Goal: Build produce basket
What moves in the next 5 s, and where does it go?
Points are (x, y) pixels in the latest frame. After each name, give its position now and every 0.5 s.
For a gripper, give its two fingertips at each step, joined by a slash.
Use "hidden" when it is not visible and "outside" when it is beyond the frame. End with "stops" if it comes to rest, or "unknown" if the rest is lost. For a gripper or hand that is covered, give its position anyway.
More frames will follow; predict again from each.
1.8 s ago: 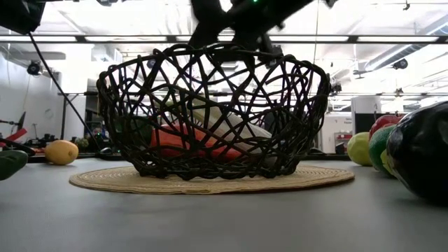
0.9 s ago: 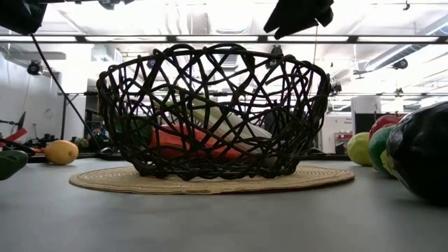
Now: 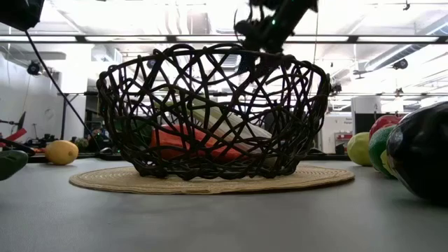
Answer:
robot's right gripper: (239, 76)/(249, 82) (247, 110)/(256, 113) (239, 130)/(243, 130) (237, 136)/(242, 135) (241, 147)/(245, 146) (240, 147)/(245, 145) (243, 153)/(247, 151) (249, 160)/(252, 159) (250, 157)/(250, 157) (250, 110)/(250, 110) (255, 61)/(255, 61)

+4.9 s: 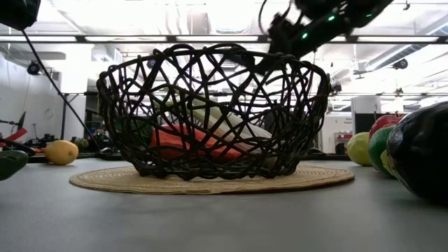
slender purple eggplant: (240, 59) (253, 32) (265, 5) (262, 7) (262, 9) (257, 17) (241, 31) (225, 45) (230, 51) (253, 95) (259, 109)
robot's left gripper: outside outside outside outside outside outside (232, 1)/outside (227, 22)/(231, 12) (236, 20)/(239, 11) (266, 57)/(271, 54) (273, 68)/(278, 68)
robot's right gripper: (253, 70)/(253, 70) (265, 27)/(265, 28) (269, 17)/(269, 18) (268, 21)/(268, 22) (268, 23)/(268, 23) (270, 18)/(265, 31) (285, 16)/(277, 36) (305, 17)/(295, 37) (308, 20)/(299, 39) stops

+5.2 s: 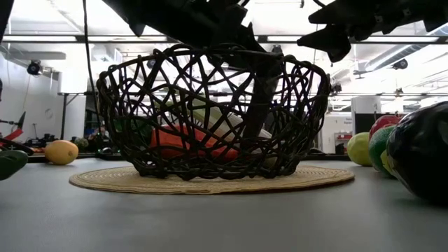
slender purple eggplant: (260, 109) (265, 114) (257, 140) (252, 150) stops
green pear: (364, 149) (364, 149) (364, 149) (364, 149) (364, 149) (364, 149) (364, 149) (362, 146) (353, 130) (337, 95) (306, 48)
robot's left gripper: (273, 69)/(278, 69) (271, 72)/(278, 71) (270, 63)/(276, 63) (247, 21)/(248, 18) outside outside outside outside outside outside/(214, 0) outside
robot's right gripper: (308, 21)/(298, 41) (308, 21)/(298, 41) (307, 20)/(299, 42) (301, 26)/(301, 49) (322, 73)/(336, 85) (340, 115)/(363, 118) (350, 139)/(373, 137) (354, 145)/(373, 141) (355, 142)/(372, 139) (325, 81)/(339, 88) (302, 25)/(311, 46)

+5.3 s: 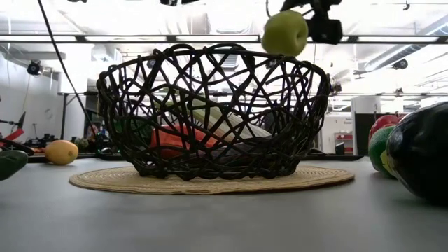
green pear: (285, 34) (266, 26) (261, 27) (260, 27) (257, 23) (246, 14) (222, 0) (216, 0) (218, 0) (220, 0) (230, 3)
robot's left gripper: outside (250, 2)/(253, 3) (253, 11)/(256, 17) (253, 16)/(255, 22) (253, 16)/(255, 19) outside outside outside outside outside outside
robot's right gripper: (283, 14)/(291, 39) (266, 2)/(273, 31) (261, 0)/(267, 32) outside/(265, 28) outside/(266, 27) outside/(268, 9) outside outside outside outside outside/(236, 0)

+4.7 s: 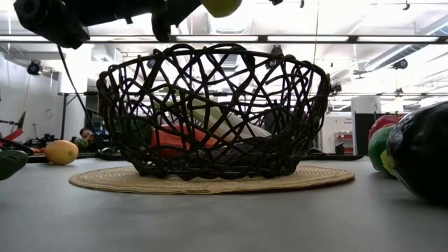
green pear: (221, 0) (236, 5) (251, 8) (263, 53) (256, 81) (244, 105) (235, 124) stops
robot's right gripper: outside outside/(244, 5) outside/(257, 13) (264, 37)/(266, 54) (252, 82)/(255, 89) (236, 103)/(240, 107) (235, 117)/(239, 120) (237, 116)/(241, 119) (227, 94)/(231, 99) (218, 100)/(219, 101) (220, 109)/(220, 109)

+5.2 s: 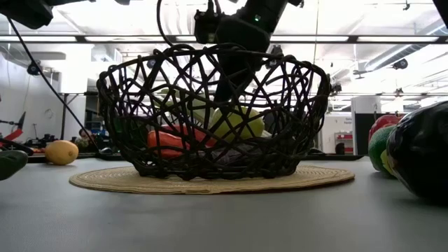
robot's left gripper: outside outside outside outside (181, 3)/outside (133, 50)/(129, 51) (103, 91)/(88, 99) (81, 123)/(58, 128) (72, 140)/(47, 146) (76, 147)/(53, 154) (70, 149)/(54, 154)
robot's right gripper: (218, 108)/(218, 108) (218, 105)/(218, 105) (231, 65)/(231, 65) (276, 35)/(276, 35) (291, 26)/(291, 26) (300, 31)/(300, 31) (300, 31)/(300, 31) (307, 29)/(307, 29) (308, 32)/(308, 32) stops

